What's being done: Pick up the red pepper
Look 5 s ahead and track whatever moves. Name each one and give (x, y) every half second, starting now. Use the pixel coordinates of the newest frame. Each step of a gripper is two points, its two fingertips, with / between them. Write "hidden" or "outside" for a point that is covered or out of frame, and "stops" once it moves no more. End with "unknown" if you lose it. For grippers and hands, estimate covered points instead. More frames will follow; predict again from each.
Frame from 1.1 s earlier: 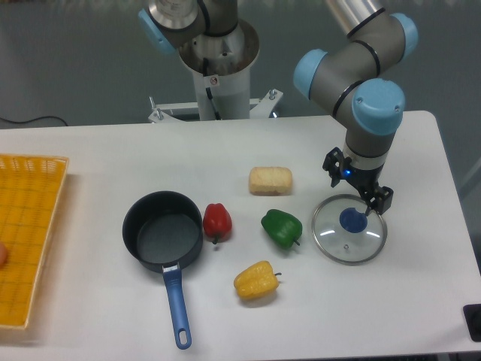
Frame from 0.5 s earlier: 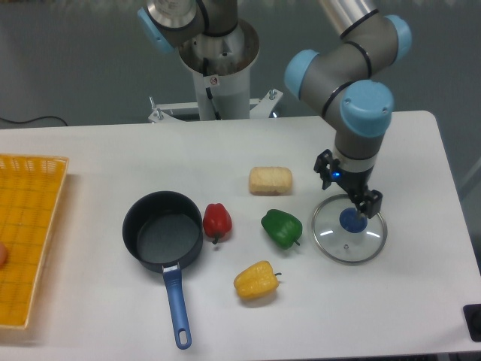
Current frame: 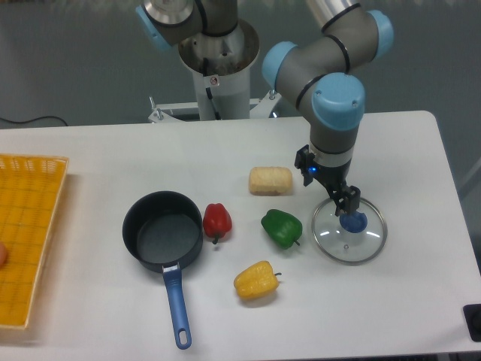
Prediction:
gripper: (338, 212)/(309, 184) (312, 213)/(276, 192) (272, 211)/(236, 194) (251, 208)/(217, 190) (246, 209)/(213, 190) (244, 215)/(211, 196) (242, 217)/(210, 198) (239, 220)/(207, 202) (236, 224)/(204, 205) (237, 225)/(205, 207) (235, 226)/(206, 210)

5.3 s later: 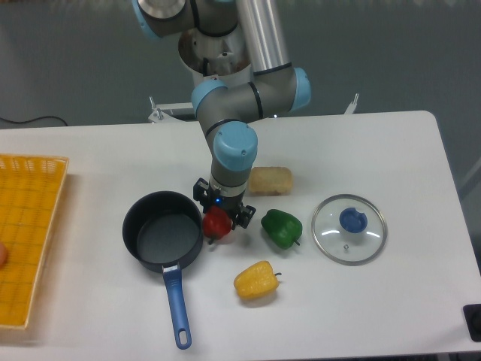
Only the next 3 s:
red bell pepper: (216, 223) (216, 223) (216, 223) (218, 225) (226, 221) (234, 217) (256, 205)
gripper: (233, 226)/(207, 211) (229, 225)/(211, 214) (225, 223)/(216, 217) (227, 221)/(219, 216) (231, 218)/(227, 216) (242, 213)/(238, 211) (264, 200)/(260, 198)

